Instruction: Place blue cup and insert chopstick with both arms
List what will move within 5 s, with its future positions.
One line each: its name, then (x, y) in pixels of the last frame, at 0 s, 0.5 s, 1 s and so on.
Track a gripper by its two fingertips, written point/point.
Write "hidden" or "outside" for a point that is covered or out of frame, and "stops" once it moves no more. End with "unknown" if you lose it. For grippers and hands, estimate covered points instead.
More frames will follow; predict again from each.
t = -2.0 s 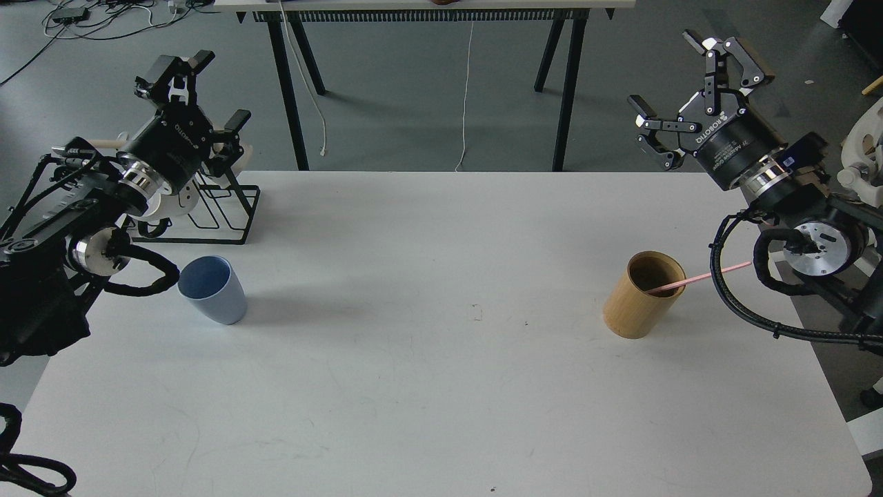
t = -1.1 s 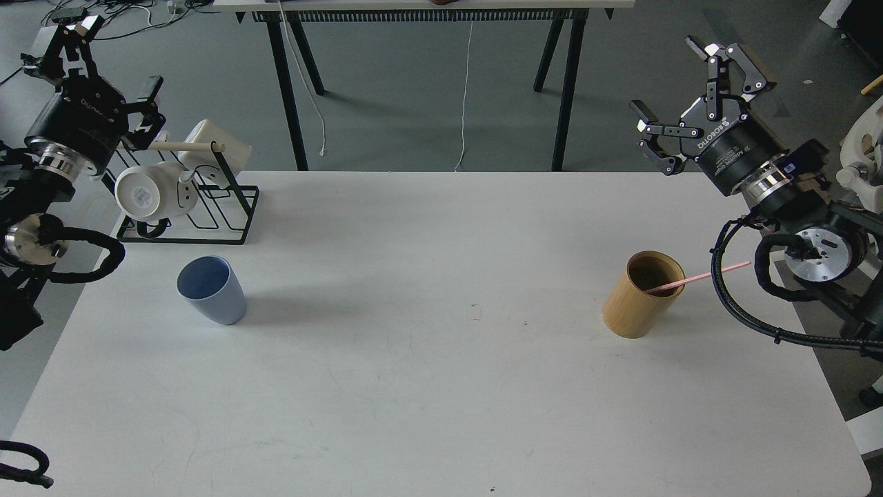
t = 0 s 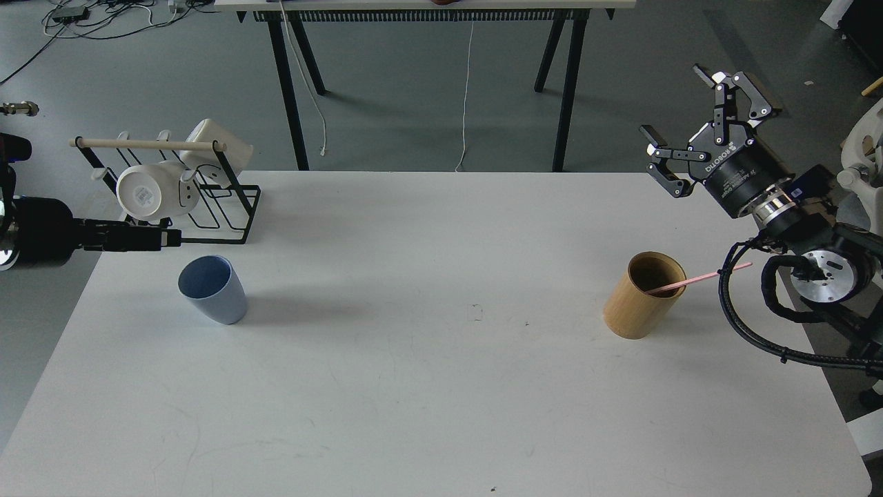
blue cup: (212, 290) (212, 290) (212, 290) (212, 290) (225, 279) (257, 250) (372, 215) (436, 285) (443, 297) stops
robot's left gripper: (174, 237)/(126, 230) (188, 249)/(140, 242) (192, 265)/(144, 261) (200, 273)/(163, 272) (185, 282)/(185, 282) (212, 257)/(211, 257) (371, 213)/(370, 213) (432, 273)/(431, 272) (433, 275)/(428, 271) (441, 271)/(420, 254) (409, 163)/(375, 180)
robot's right gripper: (697, 62)/(648, 117) (698, 79)/(650, 132) (705, 81)/(656, 134) (711, 86)/(662, 139) (711, 92)/(664, 145) (712, 97)/(664, 149) (818, 47)/(754, 101) (834, 61)/(770, 115) (834, 66)/(771, 119) (830, 71)/(767, 124) (797, 14)/(761, 79)

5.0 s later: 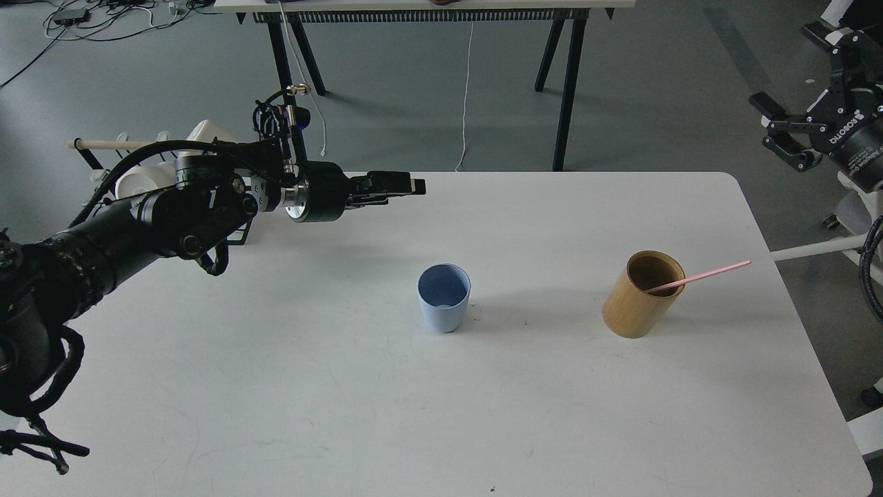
pink chopstick: (682, 282) (682, 282) (682, 282) (682, 282) (682, 282) (682, 279) (687, 271) (736, 244) (717, 115) (549, 140) (490, 222)
robot's left gripper: (413, 170)/(378, 185) (353, 50)/(363, 104) (360, 70)/(374, 124) (355, 93)/(368, 145) (351, 104)/(364, 154) (353, 110)/(365, 160) (352, 114)/(365, 164) (355, 116)/(367, 166) (347, 123)/(360, 172) (329, 136)/(341, 184) (326, 136)/(338, 184)
robot's right gripper: (801, 15)/(760, 80) (795, 85)/(836, 87) (729, 218)/(768, 220) (694, 253)/(728, 255) (693, 259)/(709, 259) (699, 259)/(703, 259) (711, 246)/(711, 246) (761, 217)/(761, 217) (751, 78)/(751, 78) (558, 113)/(558, 113) (492, 195)/(492, 195)

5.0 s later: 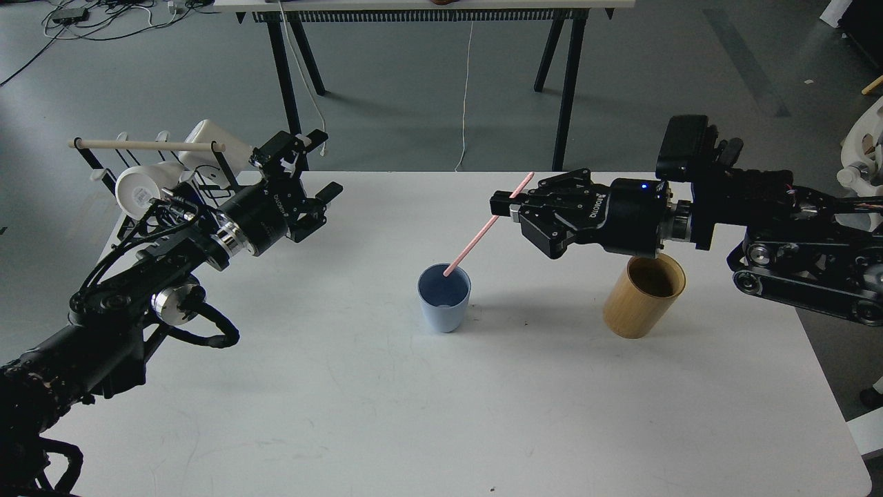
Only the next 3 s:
pink chopstick: (488, 224) (466, 239) (462, 287) (462, 298) stops
robot's left gripper: (326, 136)/(338, 184) (325, 136)/(337, 184) (325, 137)/(337, 185) (323, 133)/(336, 181) (263, 52)/(298, 105) (194, 25)/(241, 80) (190, 9)/(240, 65)
robot's right gripper: (491, 197)/(491, 197) (467, 212)/(468, 210) (450, 242)/(479, 202) (485, 89)/(517, 89) outside/(637, 29) (677, 30)/(612, 95) (689, 31)/(620, 93)

